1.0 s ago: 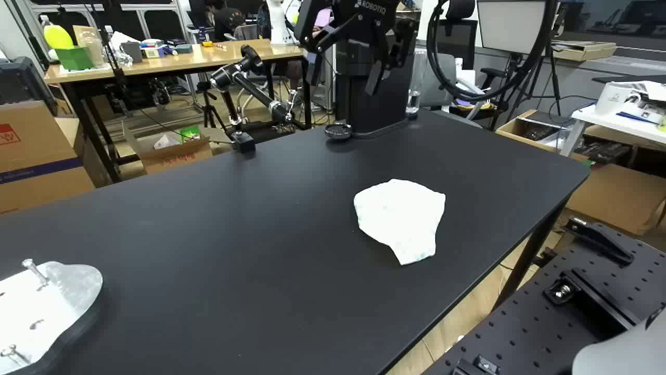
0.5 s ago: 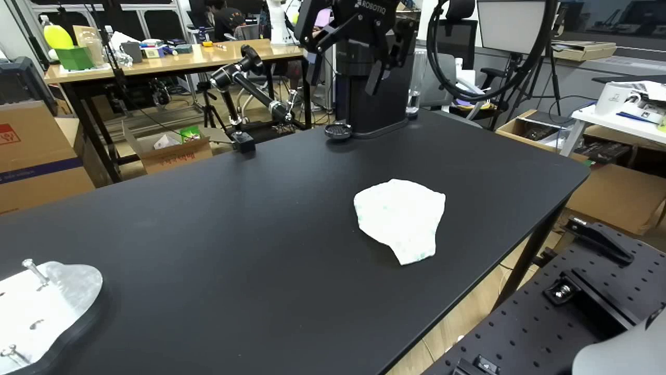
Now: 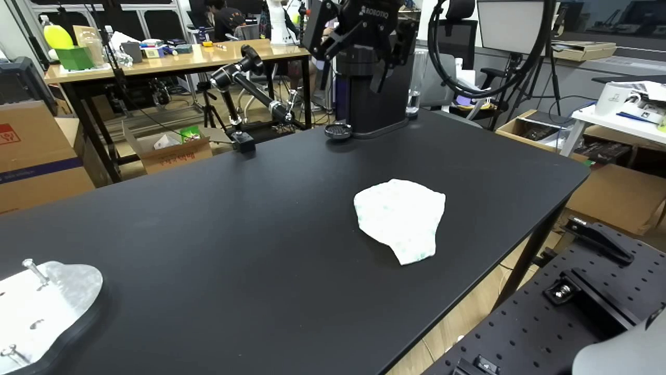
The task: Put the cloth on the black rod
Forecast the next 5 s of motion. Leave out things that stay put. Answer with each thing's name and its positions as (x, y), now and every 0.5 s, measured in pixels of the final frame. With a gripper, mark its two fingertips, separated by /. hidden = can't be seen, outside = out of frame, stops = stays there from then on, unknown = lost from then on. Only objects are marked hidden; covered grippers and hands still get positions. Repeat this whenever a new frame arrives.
white cloth with green pattern: (402, 218) (402, 218) (402, 218) (401, 219) (400, 219) (394, 214) (367, 175) (328, 114) (302, 78) (288, 81) (283, 104)
black two-finger gripper: (323, 89)/(376, 92) (351, 130)/(397, 127) (380, 171)/(418, 162) (399, 199)/(427, 187) (399, 198)/(412, 192) (392, 188)/(396, 186) (363, 139)/(368, 138) (326, 70)/(330, 68) (295, 28)/(299, 26) (281, 30)/(285, 29) (273, 61)/(277, 59)

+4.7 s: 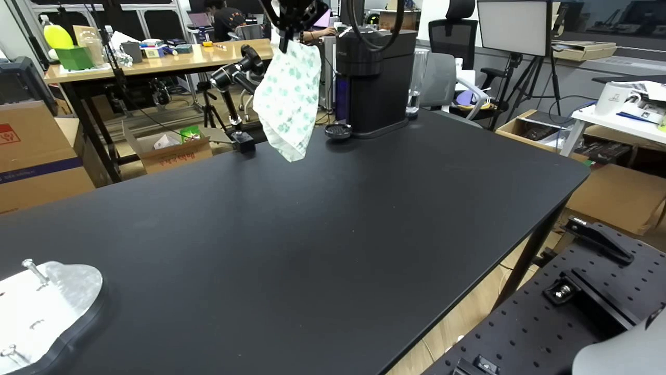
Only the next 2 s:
white cloth with green pattern: (288, 98) (278, 109) (273, 113) (273, 116) (276, 120)
black two-finger gripper: (282, 52)/(286, 50) (265, 69)/(270, 67) (259, 72)/(264, 70) (260, 76)/(274, 74) (262, 81)/(291, 79)

